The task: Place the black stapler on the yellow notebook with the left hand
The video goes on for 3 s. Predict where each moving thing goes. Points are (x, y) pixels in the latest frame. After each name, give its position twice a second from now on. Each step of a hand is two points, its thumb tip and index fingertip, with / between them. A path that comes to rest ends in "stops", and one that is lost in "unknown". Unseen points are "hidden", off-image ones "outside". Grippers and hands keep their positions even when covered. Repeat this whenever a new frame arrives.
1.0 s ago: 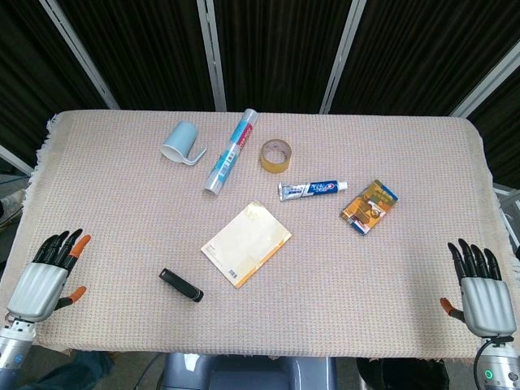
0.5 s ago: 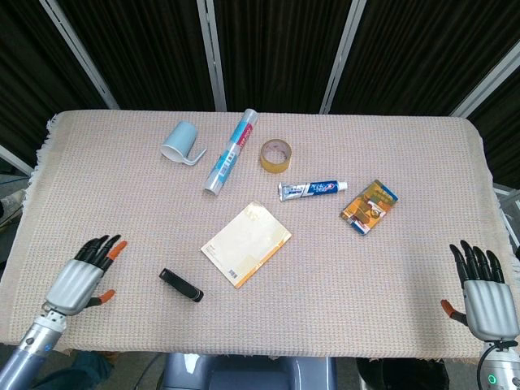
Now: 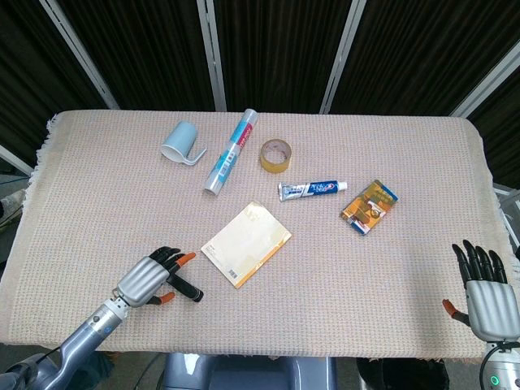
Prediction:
black stapler: (181, 285) (181, 285) (183, 278) (210, 261) (237, 250) (234, 245) (234, 247)
left robot hand: (173, 294)/(194, 254) (185, 296)/(201, 276) (192, 285)/(199, 270) (220, 266)/(226, 252) (247, 255)/(252, 241) (243, 252)/(253, 225) (241, 256)/(258, 210)
right robot hand: (444, 301)/(453, 245) (448, 301)/(460, 245) (448, 301)/(458, 245) (450, 300)/(461, 243) (455, 298)/(468, 241) stops

